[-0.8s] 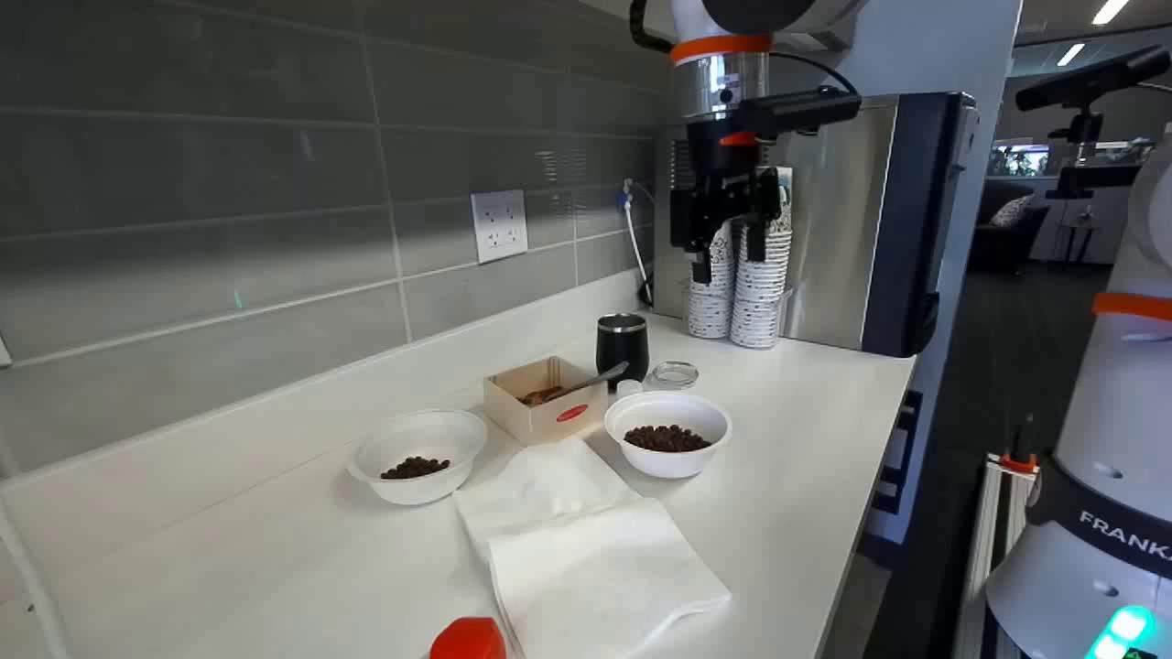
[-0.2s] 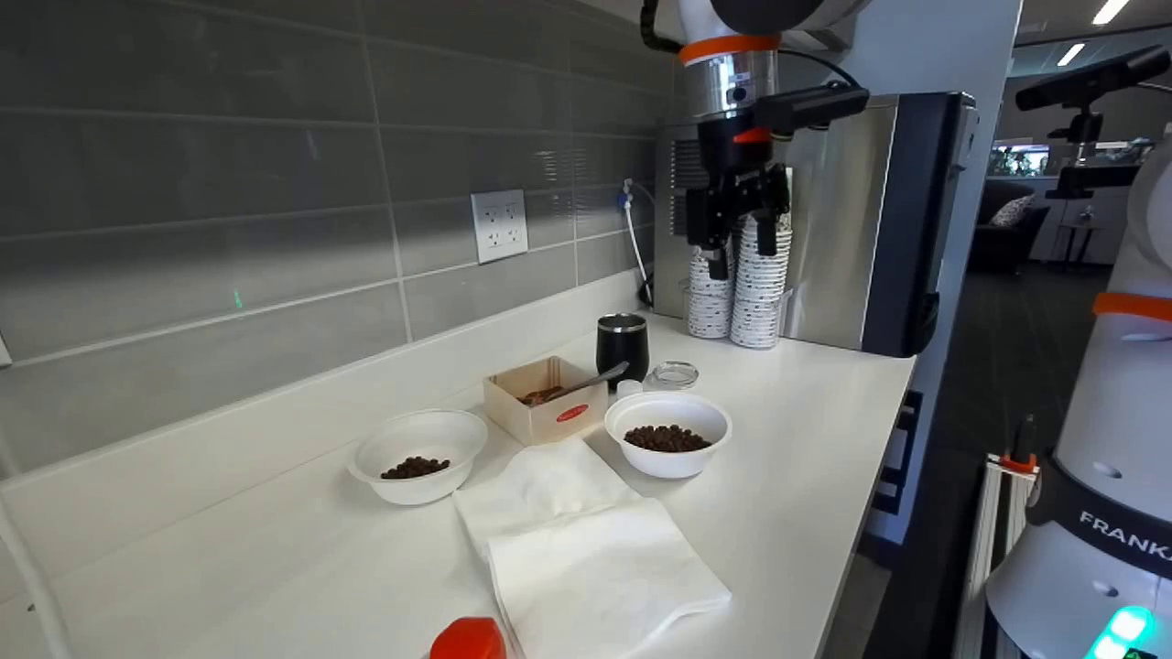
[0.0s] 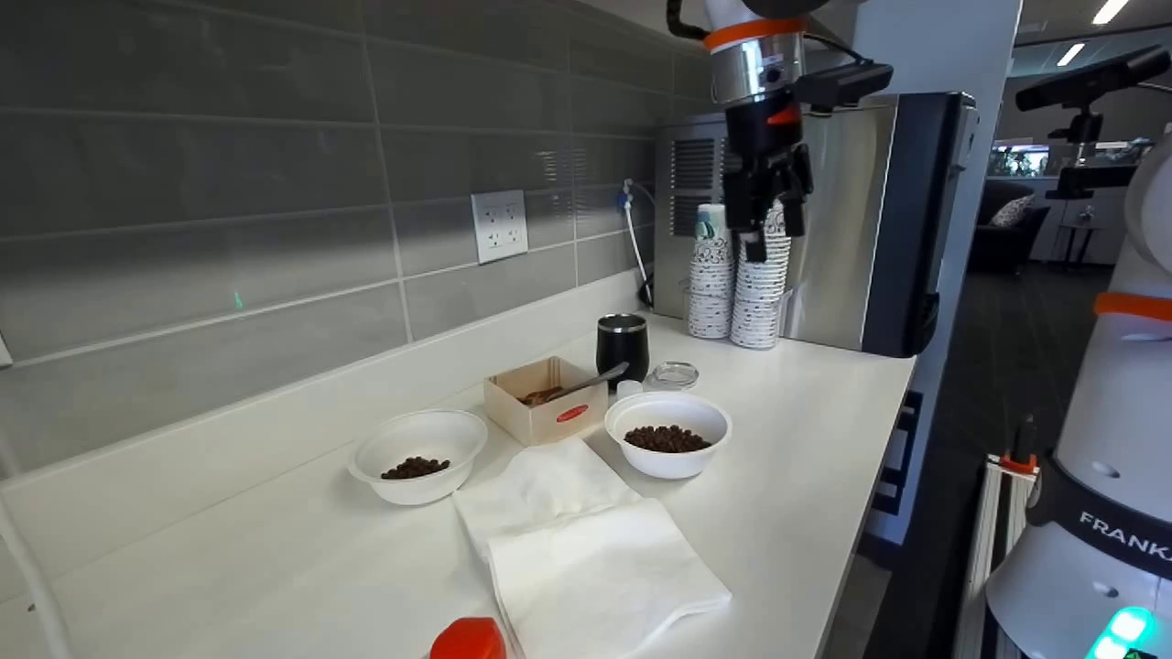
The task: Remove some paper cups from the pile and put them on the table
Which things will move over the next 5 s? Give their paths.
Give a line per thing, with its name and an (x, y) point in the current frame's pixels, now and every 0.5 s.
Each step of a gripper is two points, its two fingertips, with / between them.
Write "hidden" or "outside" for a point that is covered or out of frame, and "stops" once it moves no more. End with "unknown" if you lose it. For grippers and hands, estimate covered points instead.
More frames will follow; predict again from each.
short stack of paper cups: (767, 210) (767, 210) (767, 210) (767, 210) (767, 210) (767, 211) (768, 212) (770, 212) (778, 208) (793, 181) (815, 137)
patterned paper cup: (765, 225) (765, 225) (765, 225) (765, 225) (765, 225) (766, 225) (767, 226) (769, 227) (775, 222) (790, 196) (811, 154)
gripper: (791, 237)/(756, 261) (854, 166)/(854, 187) (855, 133)/(864, 153) (817, 141)/(820, 163) (787, 152)/(786, 173) (776, 160)/(776, 181) (775, 174)/(775, 193) (777, 178)/(777, 187) (784, 182)/(784, 185) (802, 152)/(802, 155) (823, 108)/(822, 110)

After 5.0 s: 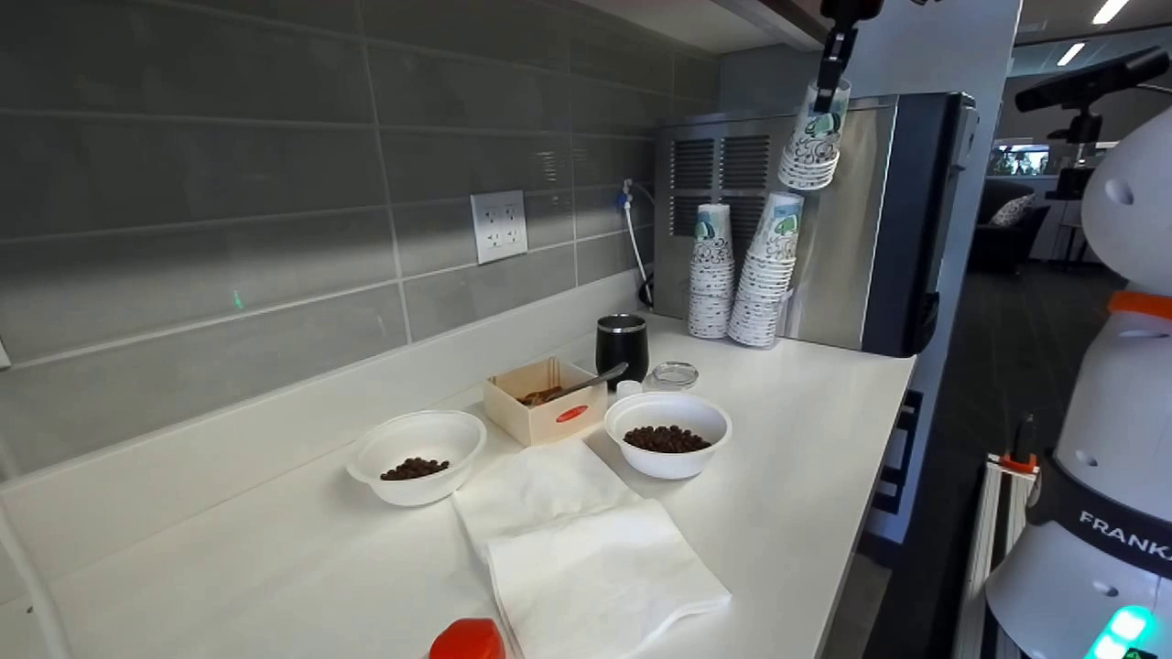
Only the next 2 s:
short stack of paper cups: (815, 137) (811, 141) (805, 186) (799, 232) (802, 260)
patterned paper cup: (811, 154) (803, 259) (797, 308) (791, 351) (791, 351)
gripper: (823, 108)/(822, 110) (819, 106)/(819, 107) (809, 157)/(808, 158) (800, 206)/(800, 207) (802, 233)/(801, 234)

